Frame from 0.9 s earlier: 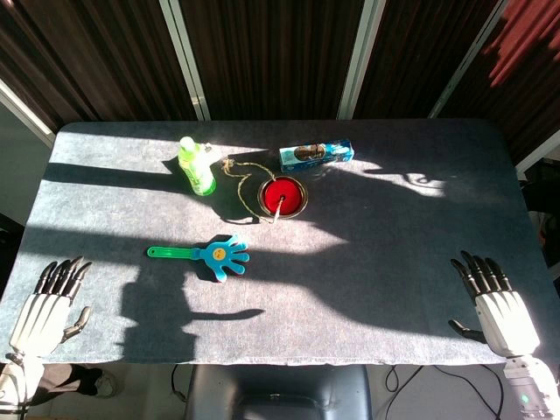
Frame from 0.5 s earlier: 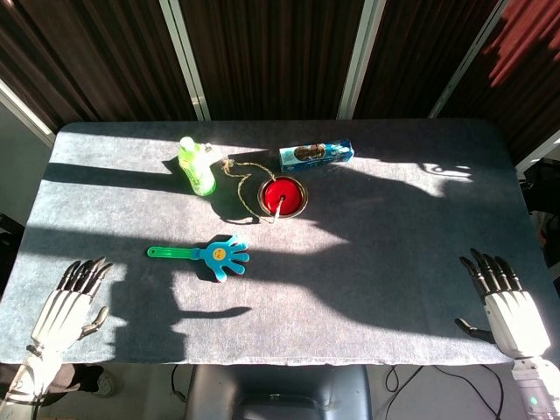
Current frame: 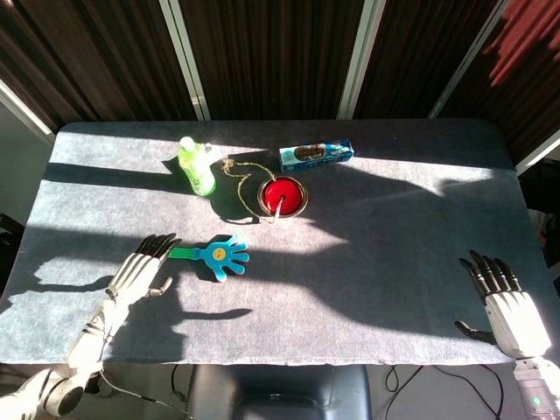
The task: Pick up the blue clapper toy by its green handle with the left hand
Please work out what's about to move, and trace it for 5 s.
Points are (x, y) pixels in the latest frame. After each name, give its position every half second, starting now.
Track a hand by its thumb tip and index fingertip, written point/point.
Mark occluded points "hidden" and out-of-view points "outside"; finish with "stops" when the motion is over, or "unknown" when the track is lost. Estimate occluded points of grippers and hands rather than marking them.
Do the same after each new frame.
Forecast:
blue hand-shaped clapper with green handle: (205, 255) (205, 255) (205, 256) (207, 257) (212, 255) (215, 248) (217, 265) (208, 260) (188, 236) (194, 245) (208, 262)
left robot hand: (171, 278)/(181, 240) (191, 265)/(201, 234) (190, 264)/(197, 239) (192, 264)/(195, 244) (197, 264)/(201, 245) (200, 260)/(205, 244) (201, 272)/(206, 255) (194, 270)/(199, 251) (178, 252)/(183, 235) (181, 258)/(186, 241) (190, 268)/(198, 249)
right robot hand: (456, 322)/(460, 259) (463, 318)/(471, 254) (465, 317)/(474, 254) (466, 317)/(475, 253) (464, 319)/(473, 254) (463, 321)/(471, 256) (461, 324)/(467, 259) (460, 327)/(464, 261) stops

